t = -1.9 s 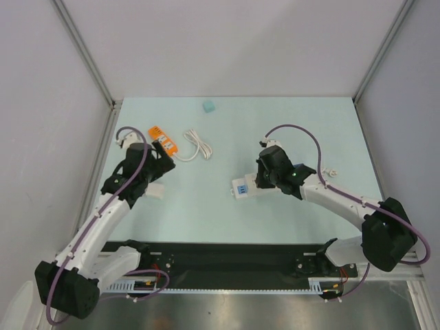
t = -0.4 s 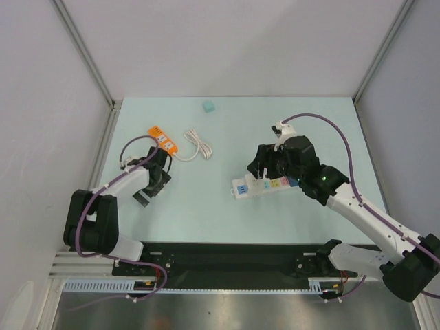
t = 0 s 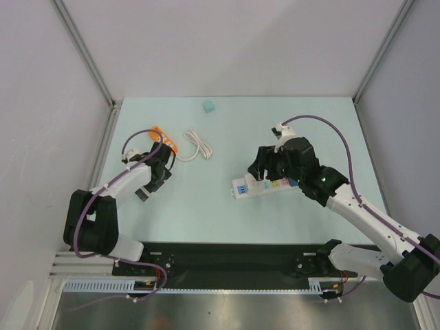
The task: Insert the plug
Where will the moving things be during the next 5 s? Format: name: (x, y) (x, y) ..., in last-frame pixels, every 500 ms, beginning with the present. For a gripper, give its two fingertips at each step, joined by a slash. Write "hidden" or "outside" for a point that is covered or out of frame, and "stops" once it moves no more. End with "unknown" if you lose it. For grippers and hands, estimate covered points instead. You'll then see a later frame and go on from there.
white plug adapter: (155, 191) (155, 191) (155, 191) hidden (200, 147) (206, 149) (206, 149) (204, 147) (227, 148) (258, 149) (285, 152)
robot's left gripper: (144, 196)/(160, 180) (137, 195)/(156, 182) (146, 193)/(158, 186) (161, 186)/(172, 178) (195, 155)/(199, 145) (209, 157)/(210, 147) (210, 159)/(210, 148) (206, 157)/(207, 146) (209, 160)/(213, 146) (206, 167)/(221, 159) (192, 158)/(215, 161)
robot's right gripper: (249, 169)/(265, 166) (250, 168)/(266, 166) (255, 168)/(270, 165) (253, 168)/(268, 166) (220, 165)/(233, 157) (201, 166)/(215, 154) (201, 154)/(210, 148) (198, 151)/(207, 146) (198, 152)/(206, 148) (251, 145)/(259, 143) (278, 154)/(283, 156)

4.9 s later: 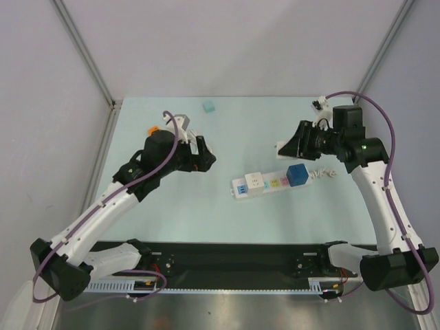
white plug adapter: (285, 150) (285, 167) (283, 176) (279, 179) (278, 181) (278, 181) (278, 181) (278, 182) (278, 182) (278, 182) (282, 173)
robot's left gripper: (192, 156)/(214, 157) (185, 159)/(208, 165) (178, 162)/(202, 169) (176, 162)/(200, 169) (176, 162)/(200, 169) (176, 162)/(200, 169) (176, 162)/(200, 169) (176, 162)/(200, 169) (176, 162)/(200, 169) (173, 161)/(197, 167) (170, 156)/(195, 159)
robot's right gripper: (280, 152)/(286, 153) (280, 166)/(287, 167) (279, 178)/(287, 177) (274, 181)/(281, 180) (274, 184)/(282, 182) (274, 183)/(281, 182) (274, 185)/(281, 184) (273, 187)/(281, 186) (274, 188)/(281, 186) (274, 186)/(282, 185) (276, 178)/(291, 175)

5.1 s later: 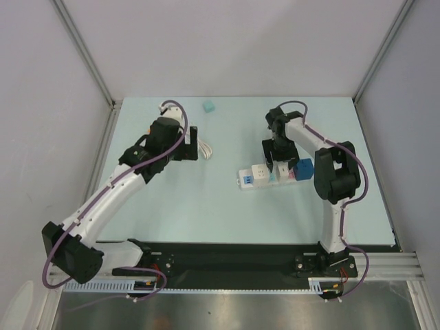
robot's left gripper: (170, 147)/(195, 148) (181, 110)/(204, 107) (193, 104)/(211, 102) (189, 101)/(201, 92) (203, 108)/(214, 100) (190, 89)/(195, 83) (201, 96)/(201, 96) (208, 102)/(208, 101) (213, 120)/(215, 119) (195, 91)/(195, 91) (197, 102)/(197, 102)
robot's right gripper: (273, 171)/(290, 168) (278, 140)/(297, 140) (306, 147)/(309, 148) (300, 156)/(304, 157) (282, 141)/(291, 144) (249, 108)/(257, 111) (251, 118)/(259, 121) (255, 113)/(263, 115) (259, 112)/(267, 115) (259, 115)/(268, 118) (271, 109)/(279, 113)

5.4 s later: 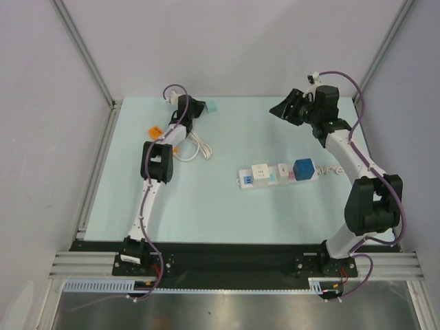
teal plug: (210, 107) (241, 114) (256, 120) hidden hidden hidden (221, 116) (210, 140) hidden (216, 178) (219, 184)
robot's left gripper: (205, 103)/(205, 103) (237, 116)/(237, 116) (223, 116)/(224, 115) (203, 137)/(216, 133) (200, 142)/(213, 138) (187, 144)/(201, 141) (192, 137)/(203, 137) (197, 143)/(206, 142) (206, 144)/(206, 144) (212, 164)/(212, 165) (217, 178)/(217, 179)
robot's right gripper: (271, 110)/(279, 114) (281, 116)/(291, 120) (260, 117)/(276, 118) (249, 124)/(264, 124) (254, 120)/(260, 119) (233, 123)/(242, 119) (208, 137)/(216, 134) (203, 147)/(212, 142) (203, 151)/(213, 146) (222, 158)/(232, 150) (223, 184)/(226, 177)

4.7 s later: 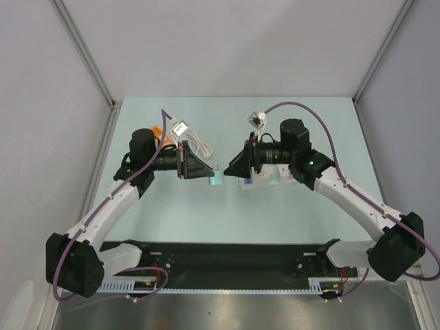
teal plug: (216, 178) (220, 188) (222, 184) (221, 168) (218, 157) (214, 146) (212, 139) hidden (166, 138) (165, 140) (165, 143)
robot's left gripper: (213, 172)/(214, 173) (219, 181)/(219, 183) (220, 177)/(220, 183) (209, 148)/(213, 153) (211, 148)/(213, 151) (215, 150)/(215, 150) (193, 138)/(197, 135) (165, 124)/(170, 120) (164, 141)/(169, 137) (164, 146)/(168, 142) (165, 147)/(168, 143)
robot's right gripper: (224, 172)/(229, 164) (221, 185)/(223, 180) (220, 185)/(221, 182) (222, 152)/(223, 151) (219, 142)/(219, 141) (216, 144)/(216, 144) (237, 145)/(239, 148) (255, 151)/(264, 154) (257, 154)/(270, 156) (258, 155)/(273, 158) (261, 154)/(276, 157)

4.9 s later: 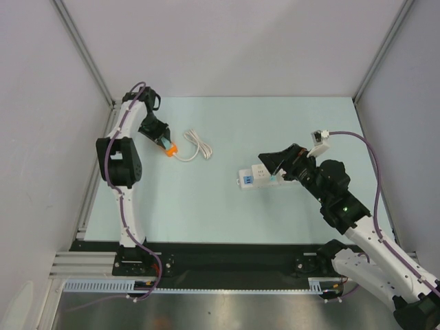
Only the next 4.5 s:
robot's left gripper: (165, 147)/(168, 143) (163, 147)/(167, 142) (163, 147)/(167, 143) (163, 148)/(167, 144) (164, 148)/(168, 144) (164, 149)/(169, 145) (164, 149)/(169, 145) (158, 155)/(176, 143) (169, 123)/(192, 117) (191, 151)/(211, 161)
robot's right gripper: (261, 154)/(276, 158) (262, 153)/(277, 157) (262, 153)/(277, 157) (262, 152)/(278, 156) (267, 150)/(282, 155) (272, 153)/(288, 157) (276, 155)/(293, 159) (281, 154)/(298, 159) (280, 152)/(302, 159) (278, 153)/(300, 158)

